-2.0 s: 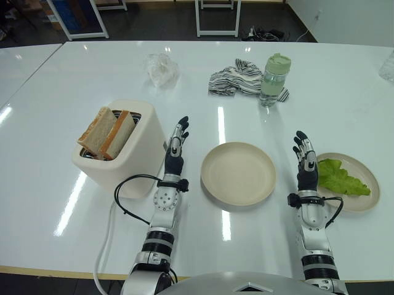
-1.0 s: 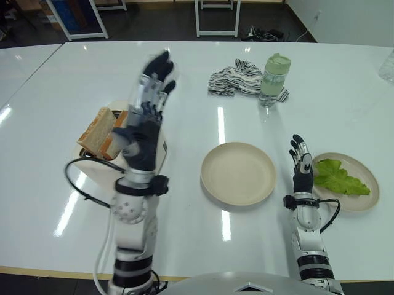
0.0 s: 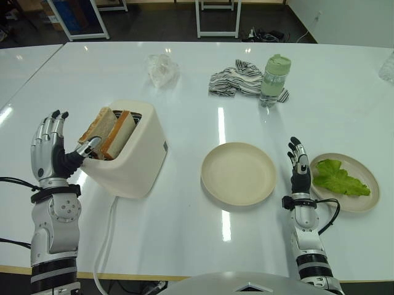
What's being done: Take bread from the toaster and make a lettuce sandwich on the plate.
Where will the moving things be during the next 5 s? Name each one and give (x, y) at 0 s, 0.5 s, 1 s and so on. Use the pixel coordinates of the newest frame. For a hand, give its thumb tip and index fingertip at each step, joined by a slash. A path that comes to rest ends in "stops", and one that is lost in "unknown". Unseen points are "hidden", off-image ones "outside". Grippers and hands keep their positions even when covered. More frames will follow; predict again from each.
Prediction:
white bread slice: (102, 135) (97, 126) (91, 116) (86, 106) (151, 124) (216, 142) (245, 166) (243, 175) stops
left robot hand: (100, 138)/(67, 112) (90, 128)/(65, 109) (81, 119)/(64, 105) (71, 109)/(62, 101) (136, 120)/(129, 113) (201, 131)/(197, 125) (234, 151)/(230, 146) (236, 157)/(231, 146) (234, 147)/(219, 116) (217, 152)/(216, 129) (219, 158)/(221, 137)
right robot hand: (303, 157)/(292, 138) (303, 158)/(292, 139) (303, 159)/(293, 141) (303, 160)/(293, 143) (302, 161)/(293, 144) (301, 162)/(292, 146) (301, 163)/(292, 147) (302, 165)/(293, 148) (308, 167)/(303, 149) (334, 181)/(355, 152) (350, 185)/(363, 166)

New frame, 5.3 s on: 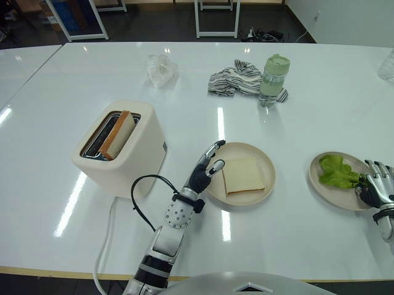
green lettuce leaf: (340, 173) (338, 168) (338, 154) (271, 161) (240, 170) (236, 172) stops
left robot hand: (223, 162)/(225, 141) (223, 162)/(225, 143) (224, 164)/(225, 145) (211, 157)/(209, 141) (209, 156)/(207, 140) (210, 156)/(207, 141) (210, 157)/(207, 142) (209, 157)/(207, 143) (172, 146)/(151, 118) (135, 134)/(94, 93) (121, 136)/(94, 112)
right robot hand: (358, 186)/(361, 176) (361, 179)/(363, 169) (365, 160)/(367, 149) (295, 162)/(294, 149) (260, 168)/(258, 158) (257, 173)/(257, 157) (257, 177)/(261, 153) (258, 181)/(265, 149) (290, 161)/(290, 133) (322, 140)/(314, 117) (327, 137)/(319, 116)

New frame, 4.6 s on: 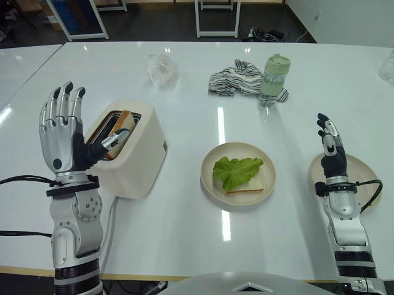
white bread slice: (120, 138) (118, 137) (111, 111) (171, 111) (236, 133) (238, 146) (240, 159) (242, 168) (241, 170) (240, 170) (236, 172)
left robot hand: (128, 132)/(83, 88) (119, 137)/(97, 118) (104, 118)/(90, 109) (157, 112)/(146, 101) (220, 125)/(214, 113) (227, 136)/(223, 126) (234, 146)/(231, 139) (237, 153)/(234, 147) (238, 155)/(235, 148) (236, 156)/(233, 149) (238, 145)/(234, 126)
right robot hand: (328, 136)/(319, 114) (327, 138)/(318, 116) (327, 139)/(319, 118) (325, 140)/(319, 121) (322, 143)/(317, 126) (317, 147)/(313, 130) (312, 150)/(310, 135) (308, 153)/(308, 136) (250, 195)/(251, 159) (226, 211)/(225, 173) (223, 209)/(220, 175)

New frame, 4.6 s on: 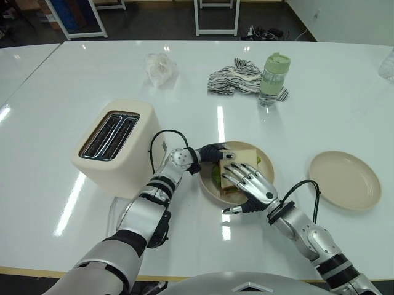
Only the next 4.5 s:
white bread slice: (241, 176) (237, 178) (233, 179) (236, 178) (238, 178) (238, 178) (238, 164) (237, 151) stops
white bread slice: (239, 170) (235, 172) (231, 174) (236, 171) (239, 169) (239, 169) (240, 158) (239, 145) stops
green lettuce leaf: (235, 174) (232, 175) (229, 176) (232, 173) (235, 170) (235, 170) (237, 158) (236, 145) stops
round beige plate: (236, 173) (234, 174) (231, 175) (232, 175) (232, 175) (232, 175) (234, 162) (233, 149) stops
left robot hand: (235, 156)/(232, 149) (239, 143)/(234, 120) (242, 129)/(237, 91) (225, 135)/(228, 113) (199, 162)/(204, 154) (193, 219)/(195, 212) (204, 204)/(205, 195) (215, 177)/(217, 166) (211, 157)/(219, 136) (184, 142)/(201, 115)
right robot hand: (223, 212)/(222, 175) (223, 208)/(220, 175) (222, 205)/(217, 175) (238, 197)/(233, 158) (268, 185)/(266, 166) (264, 229)/(261, 222) (248, 210)/(246, 202) (249, 187)/(247, 179) (269, 174)/(263, 157) (288, 160)/(280, 132)

